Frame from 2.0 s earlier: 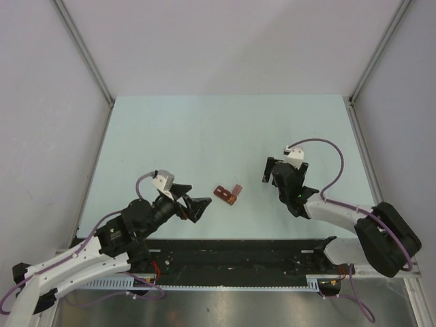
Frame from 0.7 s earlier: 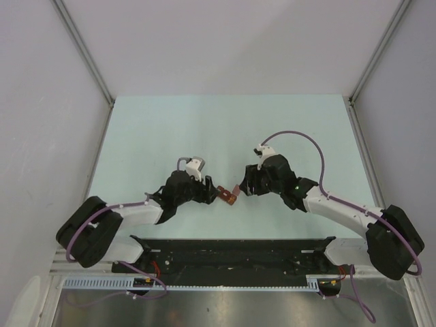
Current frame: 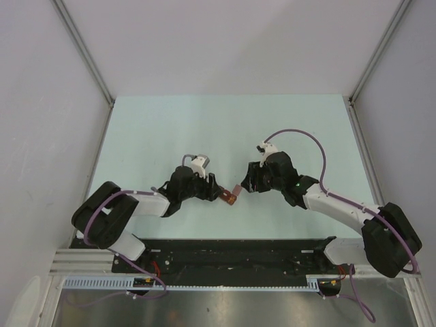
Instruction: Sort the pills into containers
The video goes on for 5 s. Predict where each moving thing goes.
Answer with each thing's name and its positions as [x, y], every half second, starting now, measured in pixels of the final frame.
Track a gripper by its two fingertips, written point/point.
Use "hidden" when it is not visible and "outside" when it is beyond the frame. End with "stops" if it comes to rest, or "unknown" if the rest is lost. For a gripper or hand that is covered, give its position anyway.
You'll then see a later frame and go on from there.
robot's right gripper: [242, 184]/[252, 182] [244, 182]/[253, 180] [247, 183]/[251, 182] [247, 186]/[248, 186] [236, 190]/[236, 190] [231, 198]/[231, 198] [232, 199]/[232, 199] [230, 197]/[230, 197] [233, 198]/[233, 198] [233, 197]/[233, 197] [232, 202]/[232, 202]

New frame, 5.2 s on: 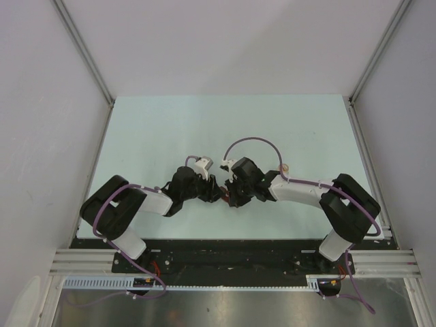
dark red pill organizer: [226, 196] [226, 196] [226, 196] [226, 196] [226, 196] [226, 195] [228, 185] [226, 187] [227, 192] [228, 191] [229, 185]
robot's left gripper: [219, 190]/[225, 192] [219, 190]/[225, 193] [219, 190]/[225, 193] [219, 190]/[225, 193] [219, 190]/[225, 193] [218, 182]/[229, 187] [212, 183]/[222, 184] [223, 190]/[229, 189] [226, 190]/[229, 190] stops
robot's right gripper: [231, 204]/[231, 204] [229, 197]/[236, 192] [229, 200]/[238, 191] [226, 204]/[235, 193] [229, 201]/[234, 195] [228, 202]/[234, 195] [230, 193]/[236, 186] [227, 197]/[233, 190] [229, 200]/[235, 192] [230, 200]/[237, 191] [229, 195]/[242, 181]

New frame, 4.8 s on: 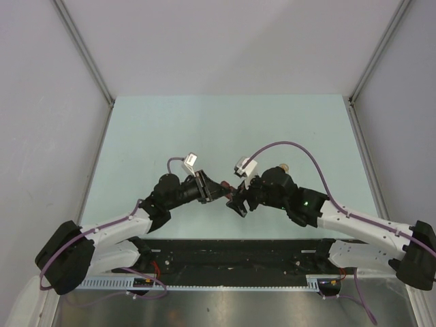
dark red pill organizer: [230, 190] [228, 177] [227, 172] [225, 170] [224, 169] [225, 169] [224, 169] [224, 171] [227, 179] [233, 183] [237, 182]
robot's left gripper: [229, 190]/[231, 190] [226, 175]/[227, 175] [223, 169]/[224, 168] [222, 168]/[223, 167] [222, 167]/[222, 167] [222, 167]/[222, 166] [222, 167]/[222, 166] [221, 167]/[222, 167] [223, 176]/[224, 175] [232, 183]/[235, 184] [236, 178]/[240, 179]
robot's right gripper: [227, 203]/[238, 188] [235, 179]/[248, 175] [234, 176]/[241, 175] [231, 176]/[236, 175] [230, 175]/[232, 175] [230, 175]/[232, 175] [230, 175]/[232, 175] [229, 177]/[231, 176] [246, 181]/[255, 177] [259, 188]/[273, 185] [263, 190]/[278, 187]

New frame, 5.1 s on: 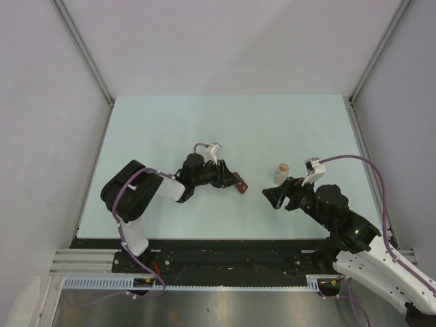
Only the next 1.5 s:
robot's left gripper: [236, 179]/[240, 180] [221, 177]/[234, 178] [194, 171]/[213, 170] [173, 172]/[193, 172]
robot's right gripper: [263, 190]/[278, 187] [264, 190]/[279, 188] [274, 180]/[292, 180] [287, 173]/[311, 176]

